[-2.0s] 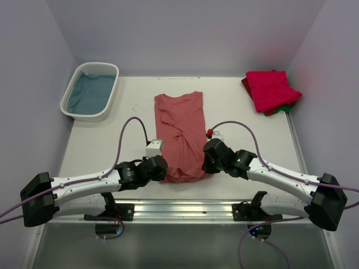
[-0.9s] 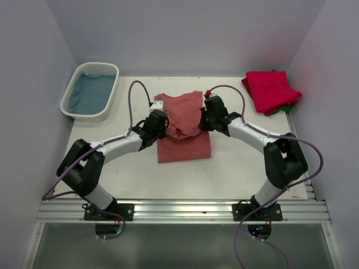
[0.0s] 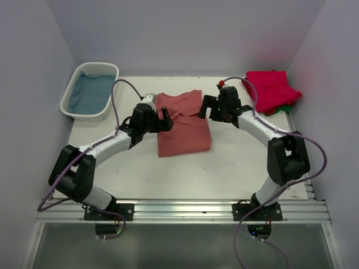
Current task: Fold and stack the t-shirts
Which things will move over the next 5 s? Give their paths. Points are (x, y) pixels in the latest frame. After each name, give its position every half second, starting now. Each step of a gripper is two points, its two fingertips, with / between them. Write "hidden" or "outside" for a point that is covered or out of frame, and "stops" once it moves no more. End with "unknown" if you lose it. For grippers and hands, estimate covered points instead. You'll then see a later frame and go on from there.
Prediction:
salmon pink t-shirt: (182, 124) (182, 124) (183, 127) (184, 135) (180, 142) (175, 130) (171, 119) (170, 119) (170, 119) (168, 119) (161, 121)
robot's left gripper: (156, 125)/(173, 124) (155, 146)/(171, 146) (164, 147)/(170, 147) (166, 158)/(166, 158) (162, 154)/(162, 154) (151, 127)/(151, 127) (137, 110)/(153, 104) (142, 99)/(156, 95) (165, 112)/(165, 112) (162, 117)/(162, 117) (163, 118)/(163, 118)
robot's right gripper: (198, 116)/(215, 118) (201, 144)/(213, 147) (204, 149)/(205, 149) (206, 160)/(207, 160) (209, 153)/(209, 153) (195, 112)/(195, 112) (181, 98)/(195, 101) (186, 97)/(200, 99) (187, 119)/(200, 122) (181, 112)/(192, 115) (162, 121)/(173, 122)

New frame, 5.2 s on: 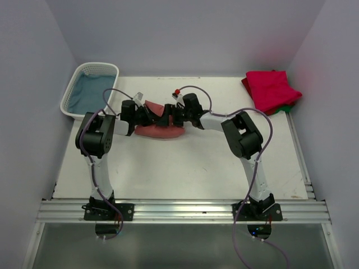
salmon pink t-shirt: (159, 122) (164, 122) (191, 95) (235, 59) (273, 51) (274, 64) (274, 75) (275, 80) stops
robot's left gripper: (162, 119)/(162, 119) (159, 121)/(160, 120) (144, 99)/(154, 96) (144, 135)/(154, 133) (144, 146)/(154, 143) (145, 149)/(155, 146) (146, 150)/(155, 147) (148, 151)/(158, 148) (149, 147)/(158, 146) (149, 150)/(158, 149) (146, 144)/(156, 145)
robot's right gripper: (157, 126)/(167, 127) (164, 132)/(165, 133) (193, 101)/(194, 102) (239, 51)/(240, 53) (271, 44)/(273, 46) (274, 52)/(277, 54) (267, 71)/(269, 73) (265, 81)/(278, 92) (266, 77)/(278, 91) (260, 100)/(260, 101) (239, 89)/(251, 98)

